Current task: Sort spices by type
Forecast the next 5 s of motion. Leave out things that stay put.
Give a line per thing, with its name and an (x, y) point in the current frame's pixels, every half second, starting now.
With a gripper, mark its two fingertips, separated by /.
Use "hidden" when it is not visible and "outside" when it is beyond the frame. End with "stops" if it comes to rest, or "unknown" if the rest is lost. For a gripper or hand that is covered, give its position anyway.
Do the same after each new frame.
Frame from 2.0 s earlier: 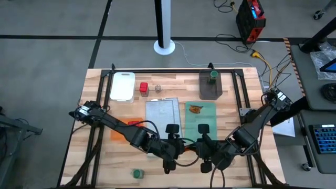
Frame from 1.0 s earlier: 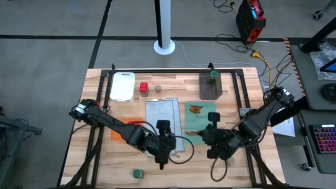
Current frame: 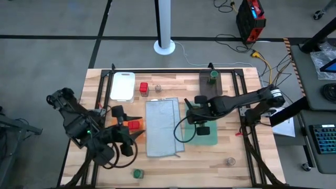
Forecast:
robot's left gripper: (142, 118)/(145, 130) (136, 113)/(139, 124) (136, 113)/(139, 125) (135, 112)/(138, 123) (135, 112)/(138, 123) (135, 112)/(138, 123) (135, 113)/(138, 123) (136, 113)/(139, 123) (142, 126)/(143, 136) (148, 133)/(147, 144) (145, 127)/(144, 138)
robot's right gripper: (195, 117)/(195, 117) (194, 119)/(194, 119) (193, 118)/(193, 118) (191, 119)/(191, 119) (193, 119)/(193, 119) (192, 119)/(192, 119) (192, 121)/(192, 118) (192, 119)/(192, 113) (201, 120)/(202, 114) (212, 148)/(217, 143) (226, 169)/(233, 166)

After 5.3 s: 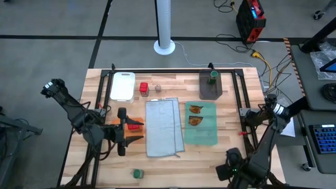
robot's left gripper: (144, 125)/(144, 136) (143, 125)/(143, 136) (143, 124)/(143, 136) (143, 124)/(143, 136) (143, 124)/(143, 136) (146, 142)/(143, 152) (157, 136)/(157, 146) (162, 117)/(163, 126) (162, 116)/(162, 125) (148, 108)/(151, 117) (138, 108)/(141, 117)
robot's right gripper: (230, 171)/(237, 169) (228, 160)/(240, 158) (226, 161)/(237, 159) (228, 163)/(237, 161) (230, 165)/(235, 164) (202, 152)/(206, 148) (172, 129)/(174, 124) (168, 126)/(169, 120) (169, 117)/(169, 117) (163, 110)/(163, 109) (160, 107)/(159, 100)

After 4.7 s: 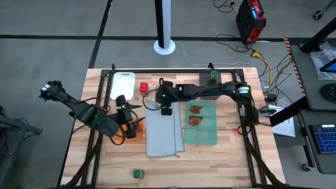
robot's left gripper: (142, 107)/(145, 117) (138, 108)/(140, 117) (138, 108)/(141, 118) (138, 109)/(141, 118) (144, 113)/(146, 122) (159, 122)/(160, 132) (162, 121)/(163, 131) (164, 119)/(165, 128) (165, 121)/(165, 127) (164, 119)/(165, 125) (161, 124)/(163, 131)
robot's right gripper: (159, 102)/(159, 98) (160, 109)/(158, 101) (160, 110)/(159, 104) (159, 107)/(158, 101) (166, 120)/(165, 114) (169, 128)/(169, 121) (168, 128)/(167, 121) (167, 128)/(166, 121) (167, 128)/(166, 121) (167, 130)/(166, 118) (176, 124)/(176, 113)

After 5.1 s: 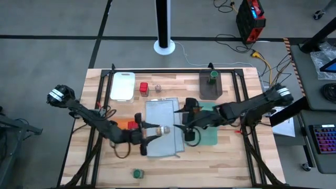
glass spice shaker with silver lid: (163, 130) (157, 136) (156, 137) (160, 131) (165, 124) (169, 118) (168, 122) (165, 128) (164, 127) stops
robot's left gripper: (160, 127)/(161, 135) (155, 132)/(155, 140) (156, 132)/(156, 140) (156, 132)/(156, 140) (156, 122)/(158, 131) (157, 116)/(161, 126) (161, 120)/(163, 129) (164, 120)/(165, 129) stops
robot's right gripper: (174, 124)/(174, 113) (169, 136)/(169, 123) (160, 143)/(160, 128) (157, 140)/(157, 129) (157, 131)/(158, 123) (168, 116)/(169, 110) (164, 127)/(165, 120) (164, 130)/(164, 123) (161, 130)/(162, 123) (162, 130)/(162, 123) (163, 132)/(163, 120)

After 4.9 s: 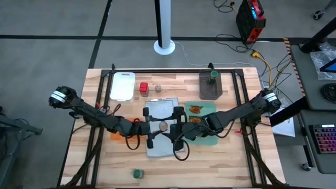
glass spice shaker with silver lid: (163, 126) (160, 130) (158, 132) (158, 131) (164, 123) (171, 115) (171, 113) (171, 113) (171, 114) (170, 114) (164, 111)
robot's left gripper: (166, 121)/(167, 128) (163, 127)/(163, 134) (162, 127)/(163, 135) (162, 126)/(163, 134) (159, 120)/(161, 130) (162, 113)/(165, 120) (166, 111)/(170, 118) (170, 110)/(175, 116) stops
robot's right gripper: (162, 133)/(162, 120) (164, 137)/(164, 125) (157, 137)/(158, 125) (155, 133)/(156, 126) (163, 128)/(163, 120) (170, 115)/(172, 109) stops

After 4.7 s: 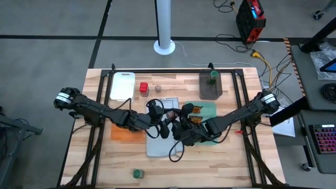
glass spice shaker with silver lid: (170, 114) (160, 108) hidden hidden hidden hidden hidden hidden hidden (125, 87) (125, 87)
robot's left gripper: (173, 111)/(176, 117) (167, 107)/(170, 112) (133, 82)/(138, 86) (123, 76)/(127, 79) (126, 79)/(131, 81) (126, 81)/(130, 83) (126, 82)/(130, 84) (125, 84)/(129, 86) (125, 83)/(131, 85) (123, 75)/(129, 78) (136, 86)/(140, 92)

